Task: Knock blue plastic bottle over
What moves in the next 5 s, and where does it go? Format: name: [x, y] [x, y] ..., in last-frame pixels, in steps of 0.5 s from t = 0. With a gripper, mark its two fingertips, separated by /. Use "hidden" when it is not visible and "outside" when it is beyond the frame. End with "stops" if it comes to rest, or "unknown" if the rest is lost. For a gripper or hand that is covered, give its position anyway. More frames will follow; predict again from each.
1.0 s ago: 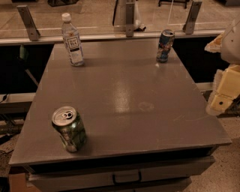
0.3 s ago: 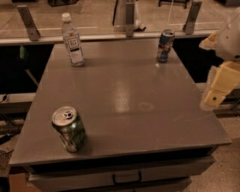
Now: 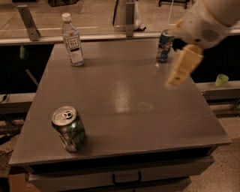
clear plastic bottle with white cap: [73, 42] [73, 42] [73, 42] [73, 42] [73, 42] [73, 42] [73, 42] [73, 42] [71, 42] [85, 35] [101, 34]
robot gripper with yellow fingers: [170, 86]/[170, 31] [144, 78]/[145, 26] [129, 72]/[134, 25] [114, 62]/[126, 25] [96, 54]/[114, 25] [79, 50]/[100, 27] [68, 51]/[89, 30] [63, 49]/[78, 33] [61, 45]/[69, 36] [75, 39]/[82, 31] [92, 40]/[98, 31]

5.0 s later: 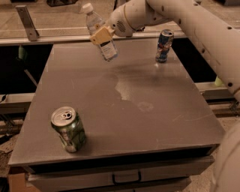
clear plastic bottle with white cap: [101, 34] [109, 39] [109, 47] [104, 56] [101, 64] [99, 67] [97, 69] stops
robot gripper with yellow fingers: [92, 40]/[98, 31] [101, 47]/[106, 36] [102, 55]/[106, 43] [99, 64]/[102, 51] [96, 72]/[99, 58] [95, 78]/[98, 59] [95, 83]/[99, 52] [102, 82]/[107, 47] [113, 78]/[120, 40] [134, 66]/[147, 26] [163, 54]/[188, 8]

